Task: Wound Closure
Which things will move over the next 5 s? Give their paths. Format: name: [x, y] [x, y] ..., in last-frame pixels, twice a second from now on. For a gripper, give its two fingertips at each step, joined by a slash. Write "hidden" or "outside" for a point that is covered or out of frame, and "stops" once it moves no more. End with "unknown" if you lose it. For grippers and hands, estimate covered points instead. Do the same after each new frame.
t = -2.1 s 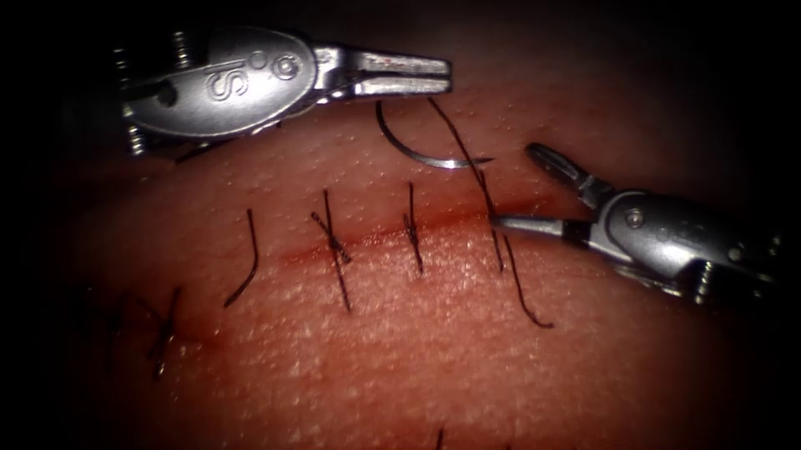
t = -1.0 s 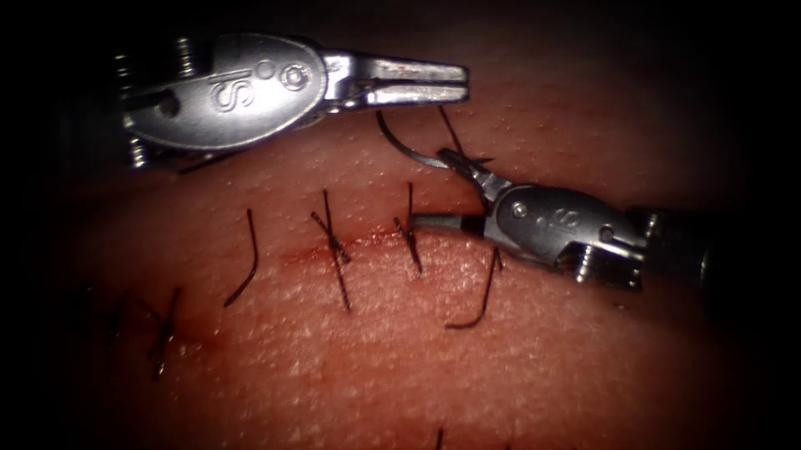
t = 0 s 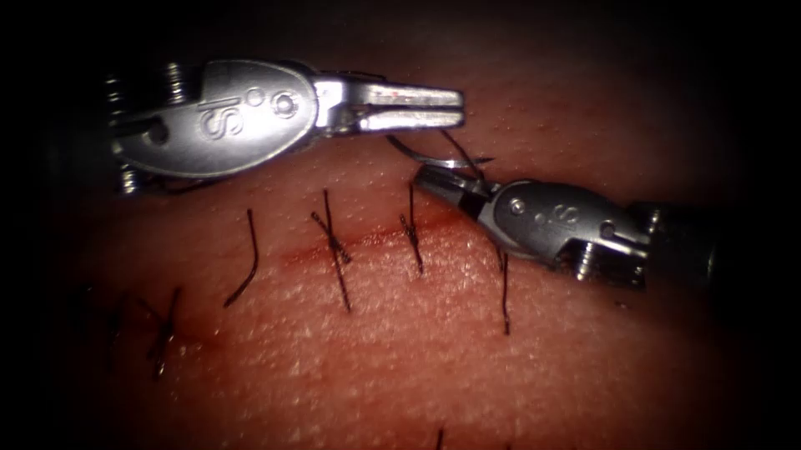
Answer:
long black suture thread: [357, 125] [271, 219] [220, 273] [232, 289] [248, 317] [241, 314] [234, 311] stops
black suture tail: [506, 284] [508, 286] [509, 288] [509, 288] [509, 287] [507, 287] [506, 286] [505, 285] [505, 283] [503, 276] [501, 265]
left gripper: [463, 99]/[463, 119] [382, 318]/[382, 326] [333, 448]/[333, 448] outside [323, 309]/[313, 436] [303, 264]/[297, 402] [283, 218]/[282, 367] [354, 212]/[357, 339] [478, 290]/[479, 336] [524, 307]/[524, 321] [517, 282]/[517, 297]
right gripper: [419, 171]/[414, 181] [573, 177]/[552, 224] [661, 183]/[630, 253] [646, 191]/[613, 260] [635, 198]/[603, 268] [643, 201]/[610, 274] [651, 204]/[618, 280] [653, 206]/[619, 284] [651, 209]/[617, 286] [599, 222]/[569, 300] [514, 242]/[492, 320]

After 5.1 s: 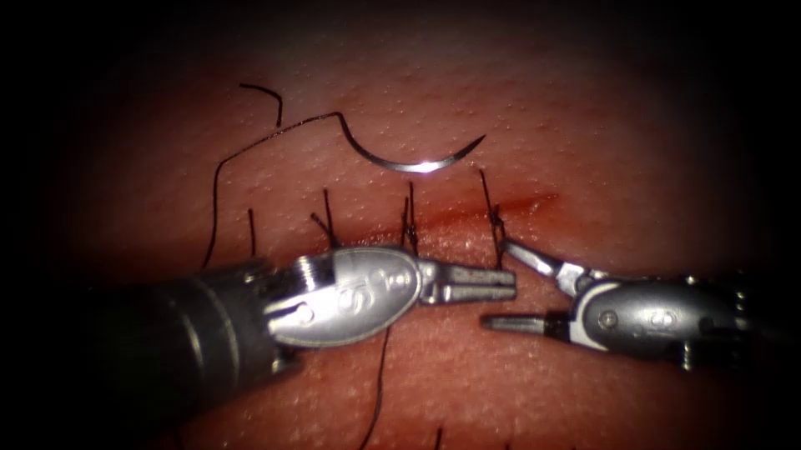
long black suture thread: [232, 310] [232, 310] [232, 310] [232, 310] [233, 310] [235, 309] [234, 309] [234, 309] [239, 317] [241, 322] [214, 299]
black suture tail: [501, 264] [501, 268] [502, 270] [505, 282] [524, 322] [544, 342] [552, 340] stops
left gripper: [516, 279]/[516, 294] [523, 285]/[523, 301] [527, 289]/[527, 304] [529, 304]/[529, 319] [542, 349]/[541, 387] [557, 360]/[555, 440] [474, 416]/[466, 448] [396, 278]/[425, 396] [421, 325]/[437, 392] [447, 380]/[449, 395] [432, 386]/[443, 425]
right gripper: [503, 245]/[482, 323] [471, 200]/[451, 279] [440, 181]/[419, 250] [446, 192]/[436, 219] [550, 156]/[520, 234] [659, 115]/[624, 195] [660, 116]/[624, 197] [642, 116]/[606, 200] [632, 120]/[597, 204] [623, 124]/[589, 208] [619, 125]/[585, 209]

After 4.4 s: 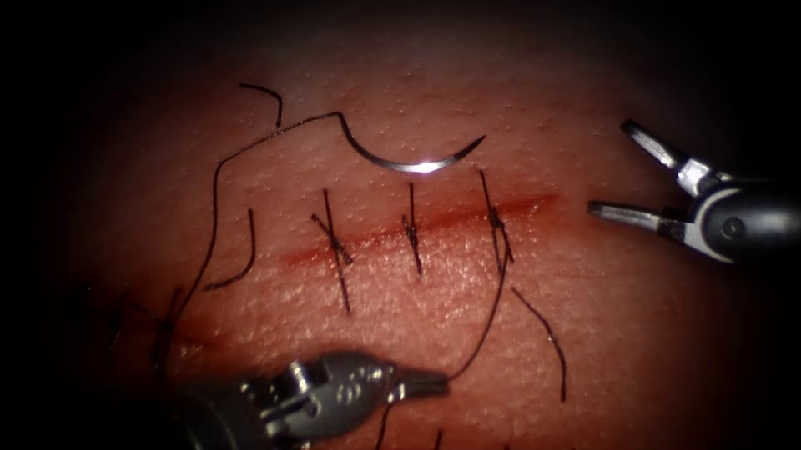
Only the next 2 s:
long black suture thread: [244, 325] [218, 302] [192, 280] stops
left gripper: [449, 379]/[449, 391] [434, 385]/[444, 421] [418, 391]/[438, 448] [310, 252]/[319, 365] [263, 178]/[270, 299]
right gripper: [623, 124]/[589, 207] [620, 125]/[586, 209] [616, 126]/[582, 210] [569, 137]/[543, 227] [556, 159]/[539, 252]

